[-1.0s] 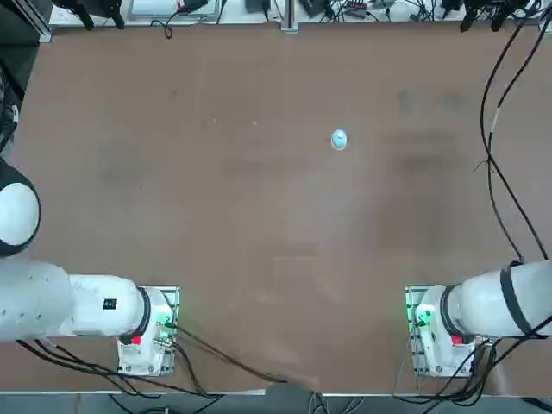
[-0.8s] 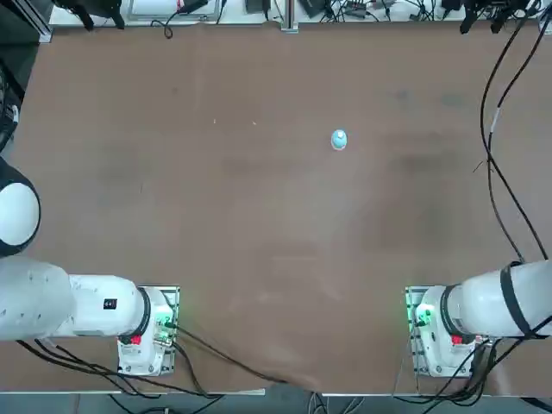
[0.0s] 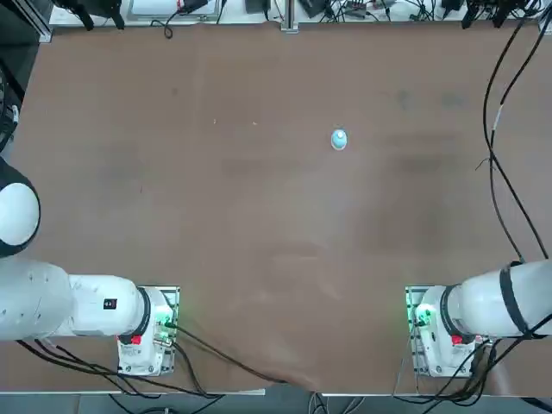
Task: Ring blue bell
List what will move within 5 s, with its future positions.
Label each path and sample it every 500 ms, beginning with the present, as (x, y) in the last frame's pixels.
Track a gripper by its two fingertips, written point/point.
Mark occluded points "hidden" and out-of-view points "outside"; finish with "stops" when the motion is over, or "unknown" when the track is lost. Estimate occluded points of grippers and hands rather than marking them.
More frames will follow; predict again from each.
right gripper: (465, 28)/(496, 27) (464, 28)/(495, 28) (468, 36)/(484, 35) (468, 40)/(478, 40) (448, 50)/(455, 50) (404, 72)/(410, 72) (368, 94)/(373, 94) (349, 114)/(354, 114) (343, 127)/(347, 127) (339, 134)/(344, 134) (339, 135)/(343, 135)

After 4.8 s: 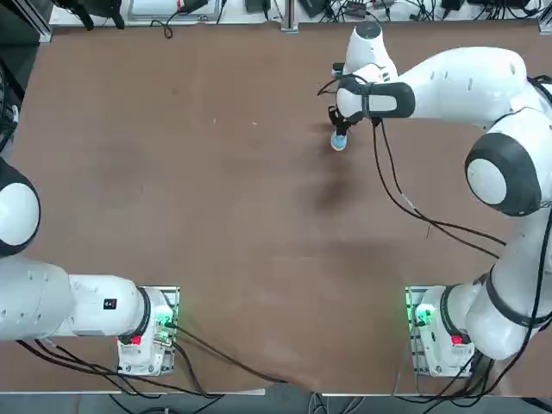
right gripper: (339, 135)/(343, 135) (339, 135)/(343, 135) (339, 135)/(343, 135) (339, 135)/(343, 135) (338, 136)/(343, 136) (338, 137)/(342, 137) (337, 135)/(342, 135) (342, 119)/(348, 119) (354, 95)/(362, 96) (385, 66)/(396, 67) (422, 45)/(441, 47)

